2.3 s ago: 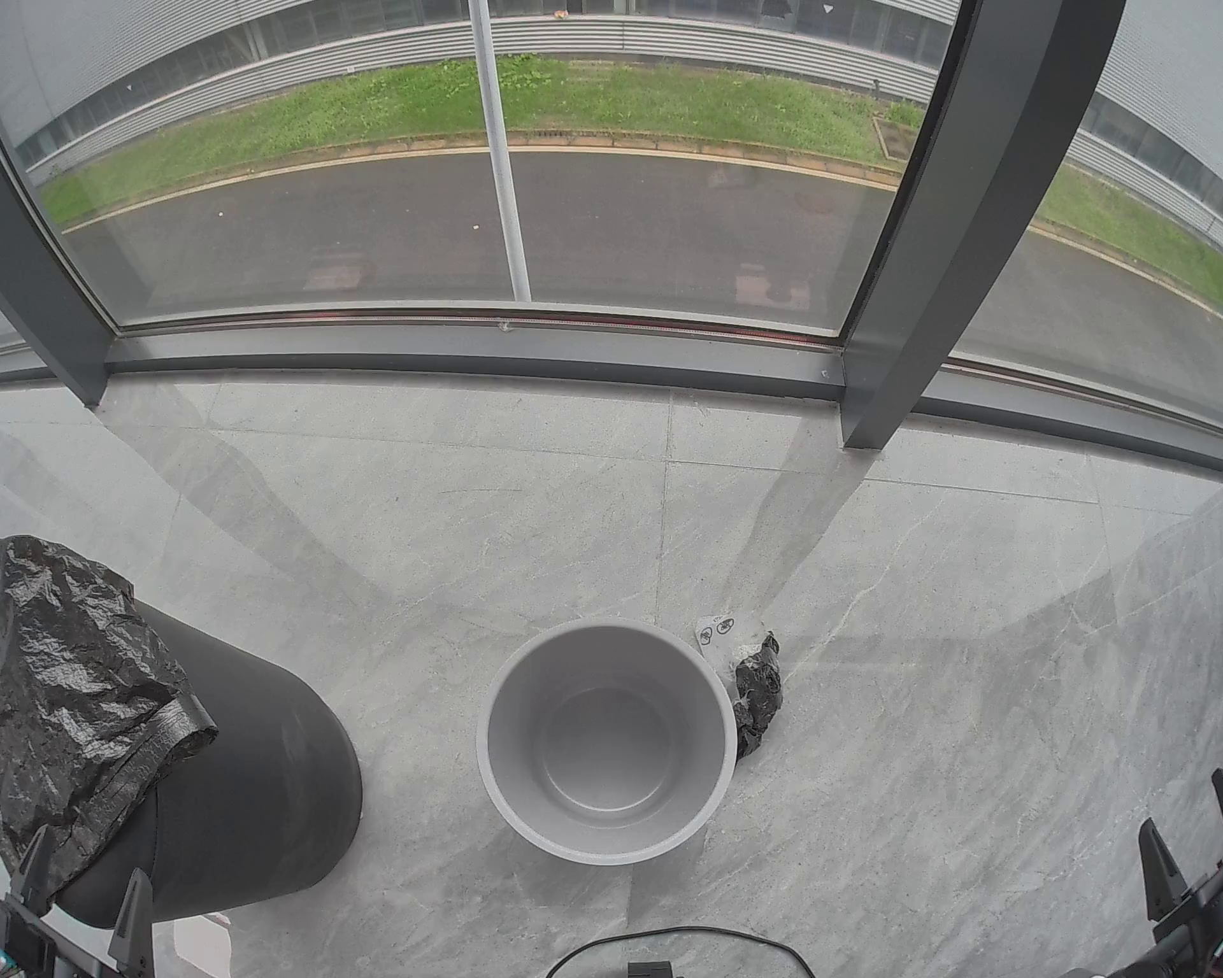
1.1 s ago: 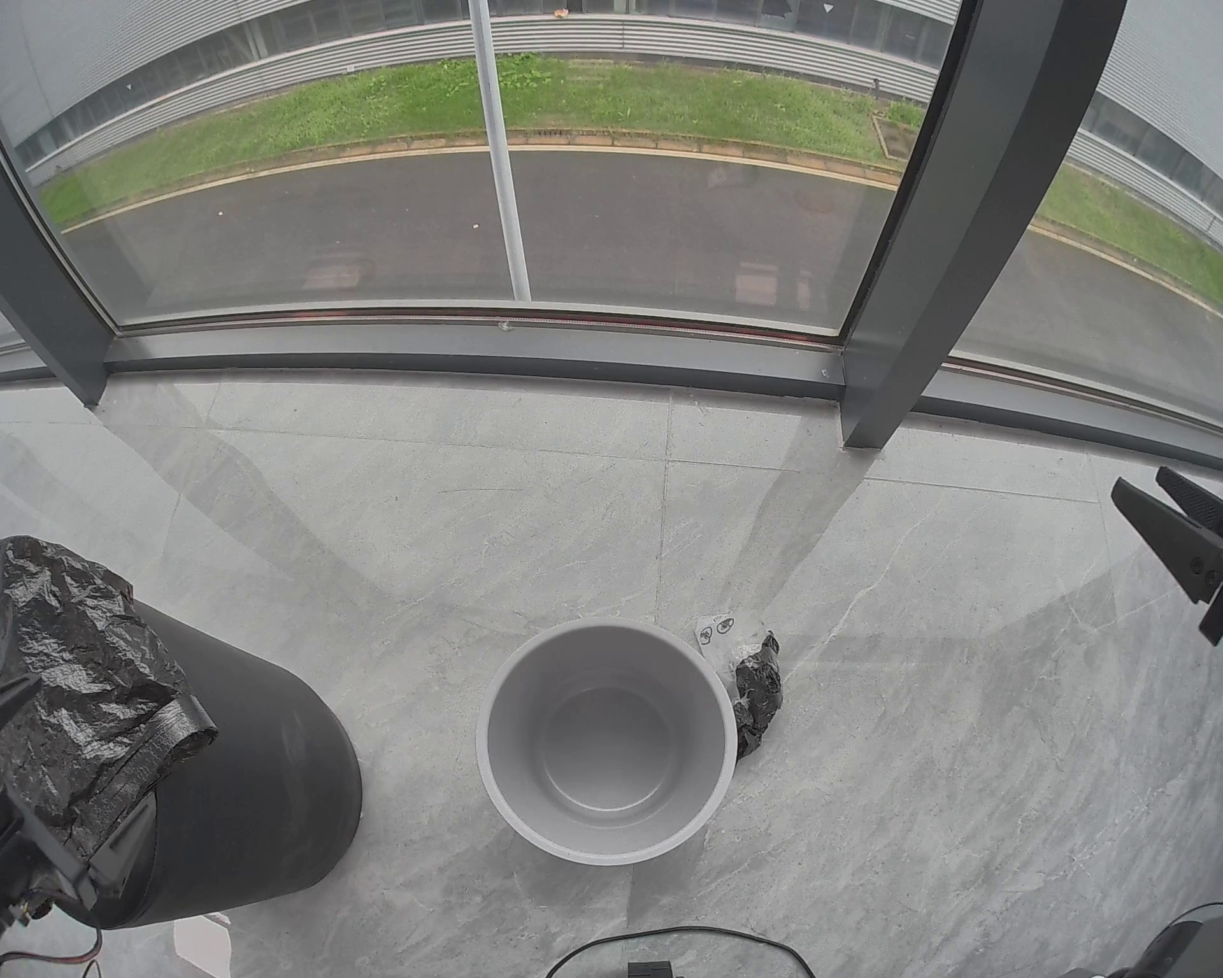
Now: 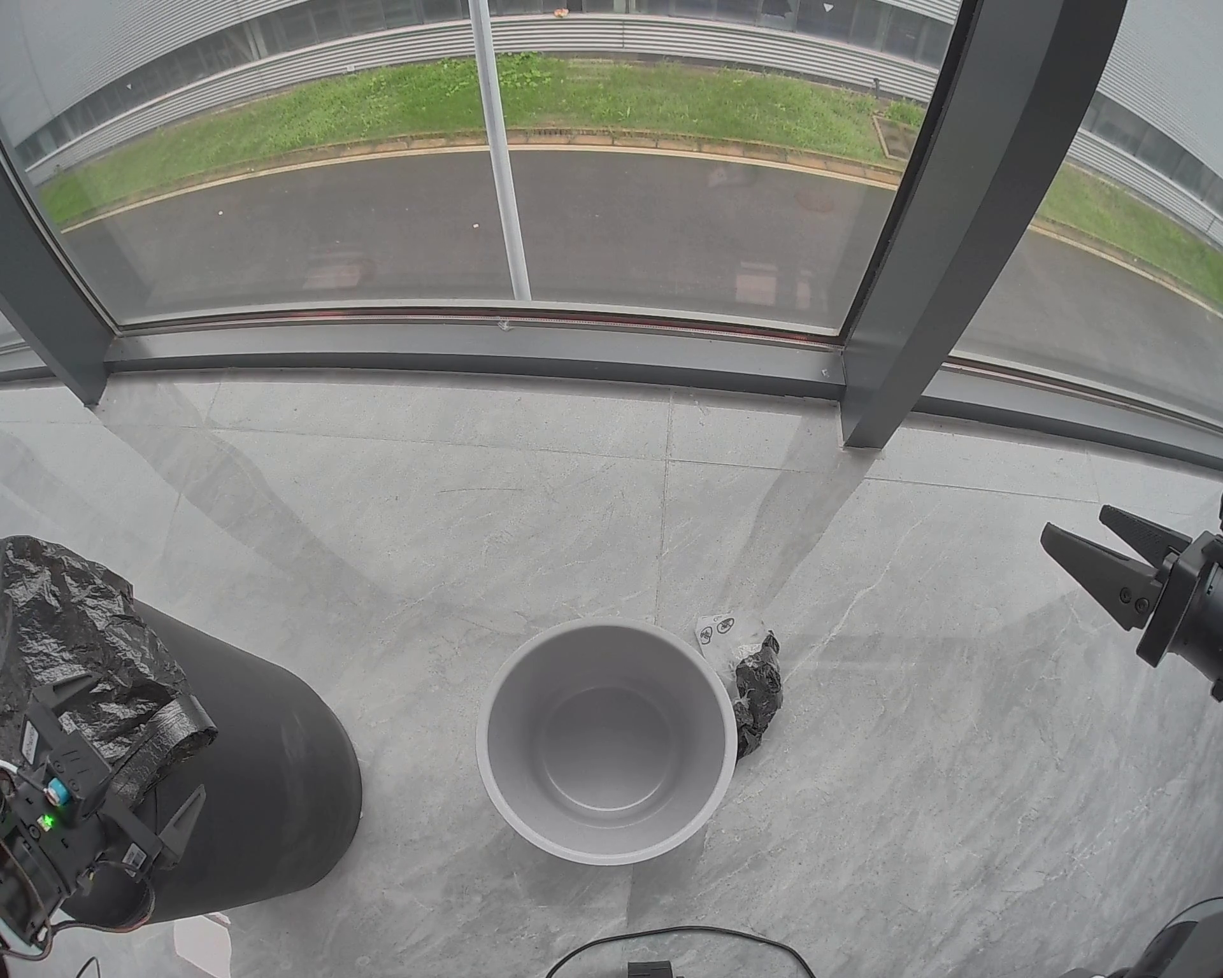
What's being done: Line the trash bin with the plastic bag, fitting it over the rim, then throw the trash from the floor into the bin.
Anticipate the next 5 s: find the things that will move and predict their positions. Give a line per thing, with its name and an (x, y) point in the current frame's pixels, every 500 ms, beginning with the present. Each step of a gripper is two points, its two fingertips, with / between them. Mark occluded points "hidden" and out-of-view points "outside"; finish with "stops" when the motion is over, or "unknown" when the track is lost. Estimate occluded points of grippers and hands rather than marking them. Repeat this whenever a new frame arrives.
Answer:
black plastic bin bag: (80, 703) (80, 703) (81, 703) (85, 697) (97, 665) (143, 619) (321, 512) (375, 425) (422, 379) (446, 378) (439, 364)
robot's left gripper: (104, 683)/(200, 789) (120, 648)/(212, 743) (116, 645)/(207, 737) (145, 674)/(170, 699) (153, 632)/(157, 635) (202, 439)/(205, 436) (314, 335)/(314, 326) (350, 261)/(349, 249) (391, 222)/(389, 207) (384, 216)/(381, 199) (380, 215)/(377, 200)
robot's right gripper: (1054, 530)/(1107, 514) (1055, 528)/(1108, 513) (1056, 527)/(1110, 512) (1056, 529)/(1109, 514) (1052, 537)/(1106, 521) (1017, 579)/(1068, 558) (915, 640)/(975, 594) (677, 667)/(783, 609) (476, 734)/(603, 666) (452, 722)/(581, 662) (473, 687)/(605, 638)

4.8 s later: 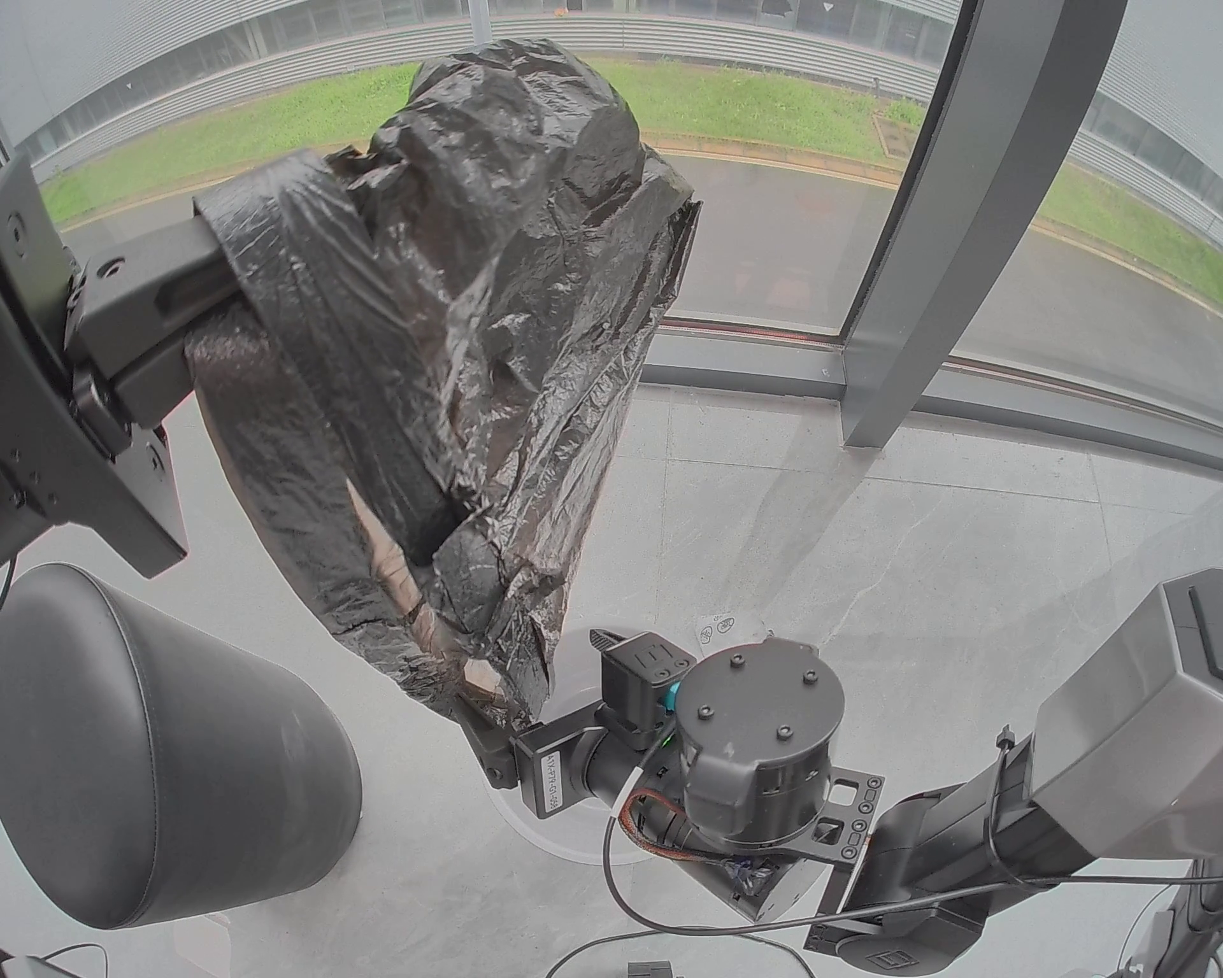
black plastic bin bag: (449, 363) (424, 367) (464, 489) (504, 610) (550, 701) (600, 770) (622, 801) (601, 774) (579, 747) (576, 746) (588, 755)
robot's left gripper: (381, 216)/(378, 200) (378, 217)/(375, 201) (358, 232)/(355, 217) (360, 410)/(358, 402) (422, 688)/(421, 683) (453, 776)/(454, 772) (477, 738)/(477, 735) (475, 690)/(476, 686) (467, 655)/(468, 651) (444, 658)/(444, 654) (475, 671)/(475, 667)
robot's right gripper: (459, 690)/(592, 638) (488, 680)/(611, 637) (557, 667)/(563, 665) (678, 824)/(682, 820) (840, 870)/(842, 866) (849, 873)/(850, 869) (763, 812)/(766, 810) (725, 761)/(728, 760) (680, 768)/(683, 767) (643, 778)/(646, 777) (719, 801)/(722, 800)

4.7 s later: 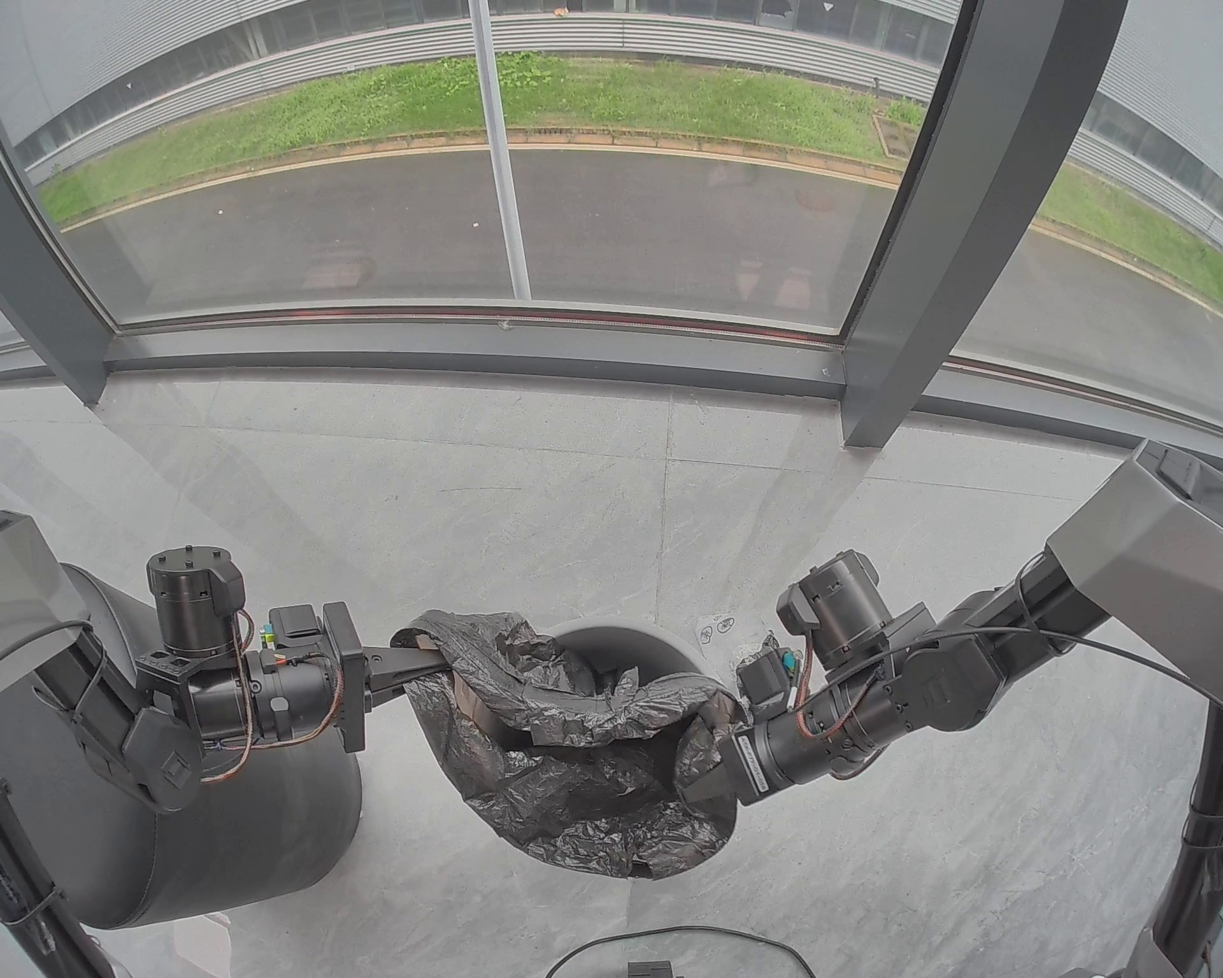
black plastic bin bag: (577, 749) (597, 760) (610, 769) (608, 772) (608, 772) (606, 770) (606, 770) (606, 766) (610, 763) (613, 750) (608, 740)
robot's left gripper: (455, 667)/(455, 663) (497, 686)/(498, 683) (507, 700)/(508, 696) (508, 703)/(509, 699) (508, 700)/(508, 696) (506, 695)/(507, 692) (505, 697)/(506, 693) (504, 696)/(505, 692) (510, 697)/(511, 695) (519, 713)/(521, 712) (517, 693)/(519, 692)
robot's right gripper: (688, 793)/(691, 792) (726, 798)/(729, 797) (731, 812)/(739, 807) (714, 811)/(779, 772) (686, 702)/(757, 639) (610, 753)/(675, 665) (608, 793)/(670, 703) (634, 731)/(646, 715) (652, 698)/(655, 695) (665, 650)/(669, 648) (677, 626)/(680, 623)

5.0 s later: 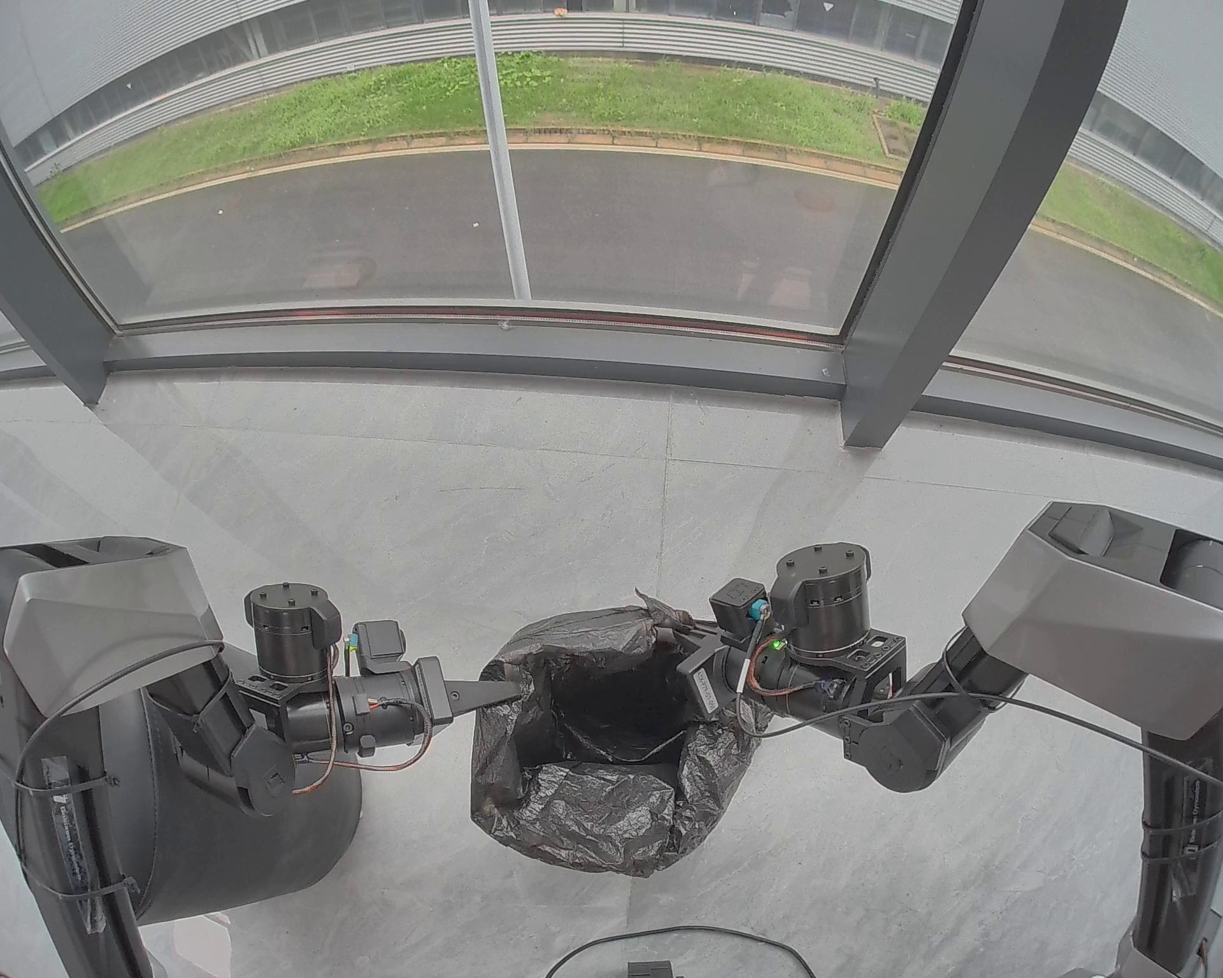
black plastic bin bag: (610, 739) (589, 747) (568, 755) (577, 764) (587, 769) stops
round gray trash bin: (606, 741) (588, 747) (571, 754) (579, 762) (589, 766) stops
robot's left gripper: (517, 693)/(519, 692) (514, 695)/(517, 693) (497, 703)/(534, 678) (503, 708)/(539, 681) (503, 708)/(538, 681) (451, 680)/(485, 654) (394, 622)/(473, 646) (438, 737)/(520, 787) (431, 722)/(513, 760) (428, 708)/(512, 737) (427, 706)/(514, 730)
robot's right gripper: (678, 629)/(682, 627) (680, 628)/(683, 626) (642, 646)/(723, 597) (648, 650)/(729, 601) (667, 654)/(752, 604) (670, 646)/(757, 598) (665, 628)/(754, 585) (674, 605)/(764, 573) stops

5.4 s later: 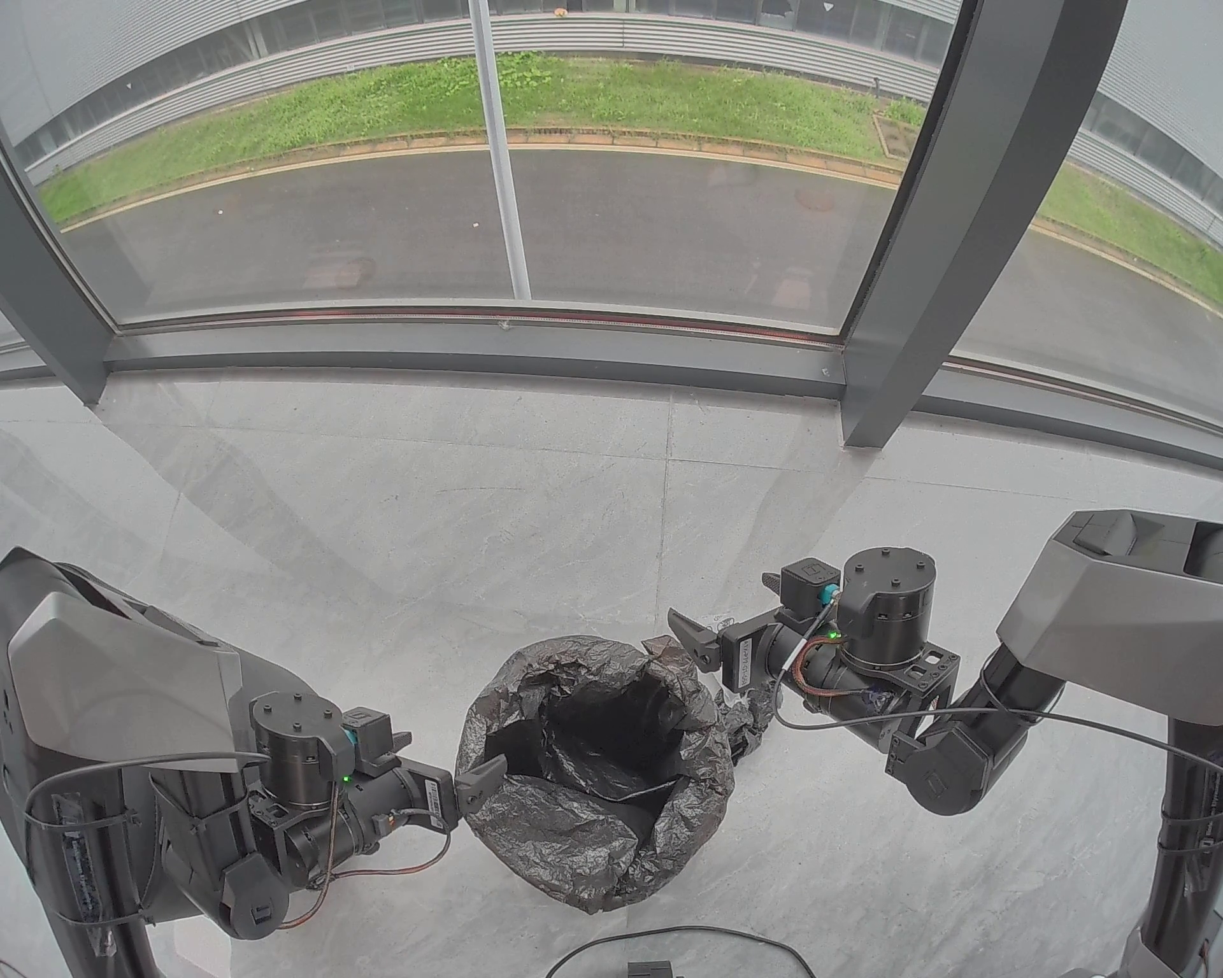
robot's left gripper: (415, 744)/(502, 767) (518, 763)/(605, 783) (582, 725)/(669, 731) (602, 692)/(689, 691) (598, 692)/(682, 689) (586, 668)/(672, 663) (511, 604)/(601, 584) (444, 568)/(523, 538) (405, 549)/(475, 515) (402, 555)/(472, 521) (405, 561)/(474, 527)
robot's right gripper: (676, 613)/(765, 580) (676, 617)/(764, 584) (675, 624)/(763, 590) (674, 625)/(761, 591) (676, 626)/(763, 593) (678, 626)/(764, 596) (701, 639)/(786, 620) (711, 661)/(794, 663) (715, 633)/(796, 640) (713, 644)/(792, 648) (702, 618)/(780, 624)

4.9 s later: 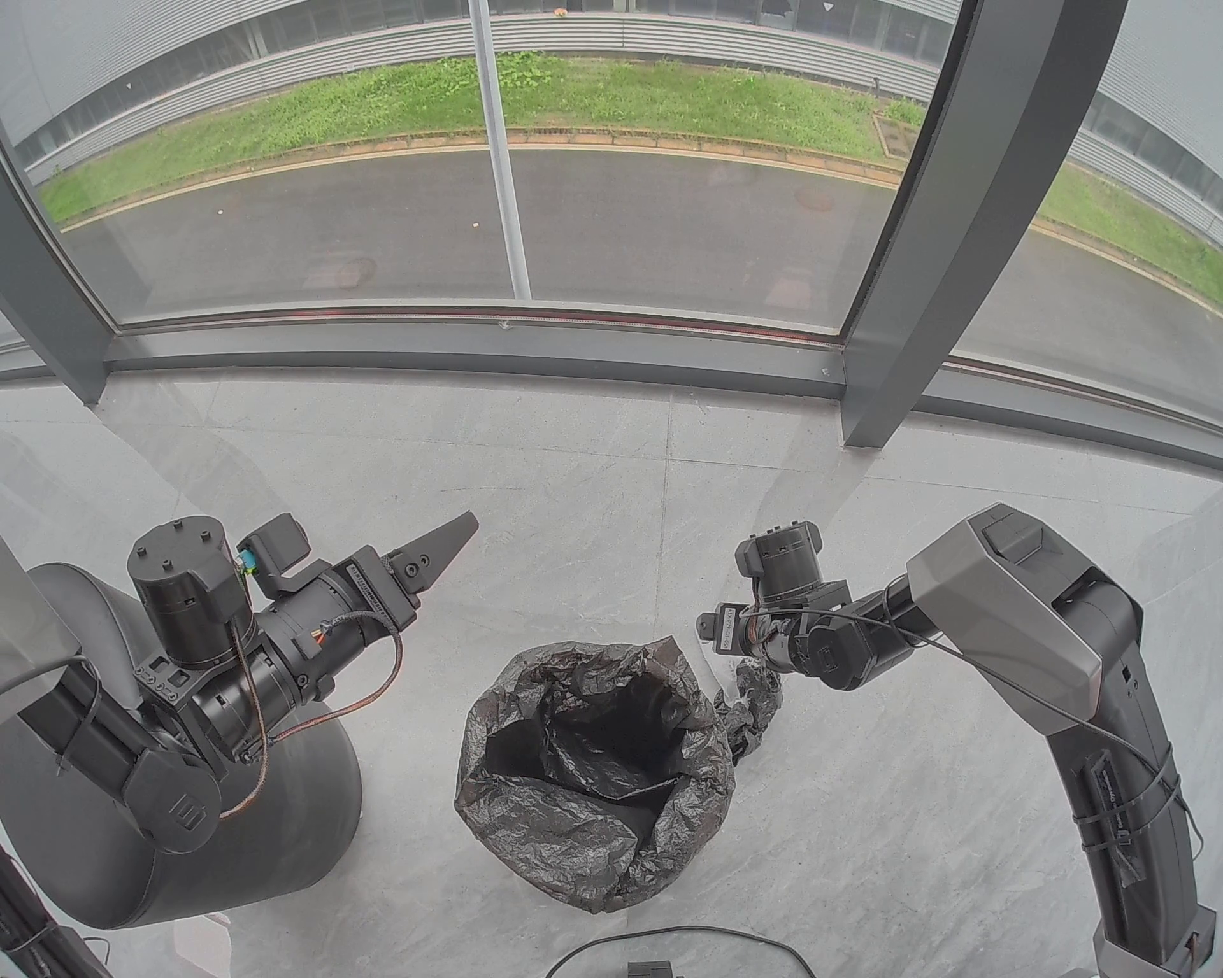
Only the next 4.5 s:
robot's right gripper: (704, 622)/(782, 628) (711, 606)/(787, 614) (707, 575)/(783, 577) (706, 591)/(780, 591) (709, 612)/(782, 610) (705, 619)/(779, 617) (704, 626)/(777, 624) (704, 639)/(777, 635) (705, 646)/(778, 642) (740, 646)/(746, 645)

